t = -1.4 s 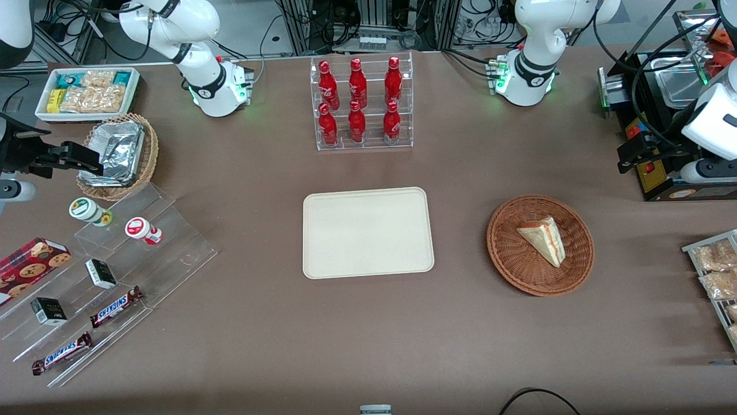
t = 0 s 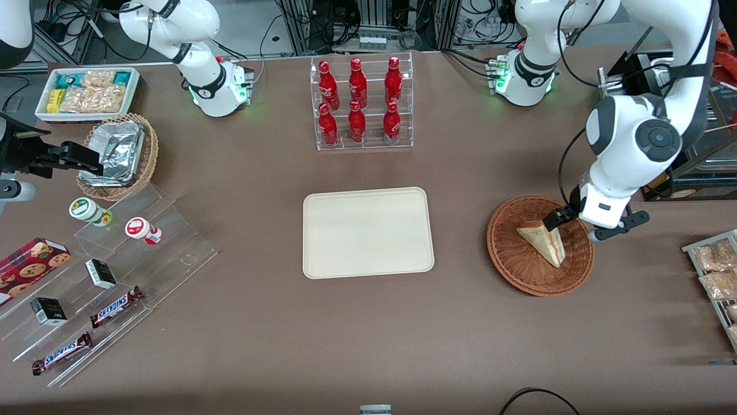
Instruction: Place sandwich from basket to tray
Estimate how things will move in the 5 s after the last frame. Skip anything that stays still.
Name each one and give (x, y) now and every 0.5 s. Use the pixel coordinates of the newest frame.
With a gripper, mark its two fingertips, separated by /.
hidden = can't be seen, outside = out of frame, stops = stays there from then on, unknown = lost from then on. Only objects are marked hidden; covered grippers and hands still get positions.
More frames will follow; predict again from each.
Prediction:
triangular sandwich: (544, 240) (544, 241) (544, 242) (541, 242) (519, 234) (417, 226) (374, 232) (365, 231) stops
gripper: (549, 228)/(579, 215) (539, 235)/(566, 222) (534, 237)/(558, 224) (546, 233)/(554, 229) (516, 217)/(522, 216) (416, 202)/(422, 203) (370, 216)/(375, 216) (362, 216)/(368, 216) (351, 220)/(379, 221) (419, 202)/(460, 195) (506, 173)/(552, 169)

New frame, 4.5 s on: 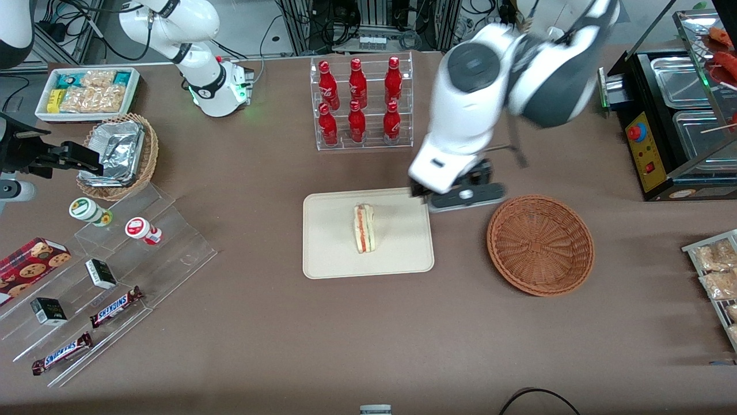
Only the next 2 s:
gripper: (423, 201)/(465, 194) (508, 173)/(555, 168) (566, 170)/(613, 167) (597, 171)/(647, 168) (618, 171)/(667, 169)

